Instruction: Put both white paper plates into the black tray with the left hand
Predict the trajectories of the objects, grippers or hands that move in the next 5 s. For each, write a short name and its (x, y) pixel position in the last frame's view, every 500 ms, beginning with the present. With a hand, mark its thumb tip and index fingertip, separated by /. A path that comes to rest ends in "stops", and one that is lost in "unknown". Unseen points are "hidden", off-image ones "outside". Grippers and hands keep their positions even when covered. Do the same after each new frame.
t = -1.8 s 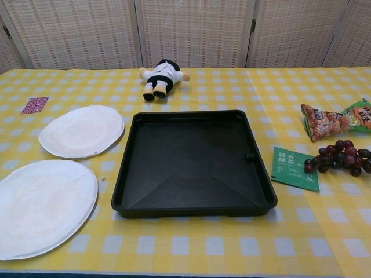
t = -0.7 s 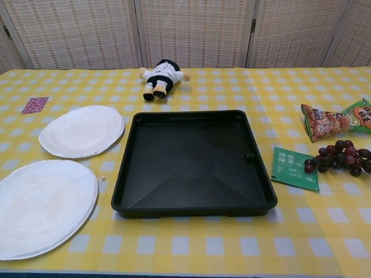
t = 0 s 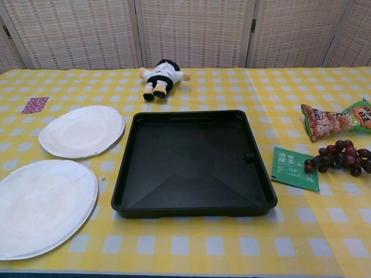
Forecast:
white paper plate: (39, 209) (39, 209) (39, 209) (39, 209) (39, 209) (39, 209) (42, 205) (37, 182) (36, 149) (70, 137) (120, 135)
left robot hand: outside outside outside outside (0, 250)/(2, 229) (0, 249)/(1, 235) (0, 245)/(2, 233) outside outside (35, 171)/(38, 159) (82, 166)/(85, 156)

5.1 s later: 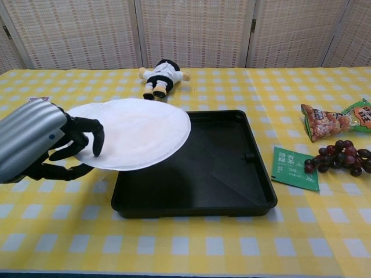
white paper plate: (130, 134) (169, 140) (187, 148) (199, 159) (194, 164) stops
left robot hand: (93, 165)/(96, 155) (133, 165)/(139, 155) (148, 175)/(162, 162) (159, 185)/(191, 156) (155, 186)/(190, 122) (92, 149)/(116, 105) (71, 150)/(86, 125) (72, 159)/(85, 138) (70, 157)/(78, 141) (71, 153)/(76, 143) (72, 152)/(73, 147)

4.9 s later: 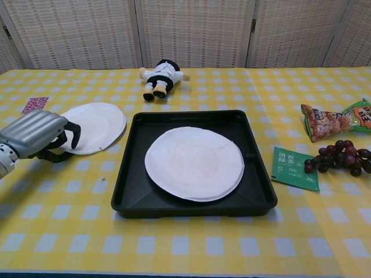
white paper plate: (86, 129) (90, 128) (83, 115) (93, 93) (154, 108) (200, 125) (211, 139) (210, 150) (208, 159) (206, 164) (206, 164)
left robot hand: (72, 152)/(73, 148) (74, 148)/(74, 144) (61, 127)/(60, 123) (63, 115)/(61, 109) (120, 128)/(121, 122) (167, 142)/(168, 137) (184, 155)/(185, 150) (183, 166)/(194, 149) (177, 177)/(202, 138) (140, 167)/(170, 109) outside

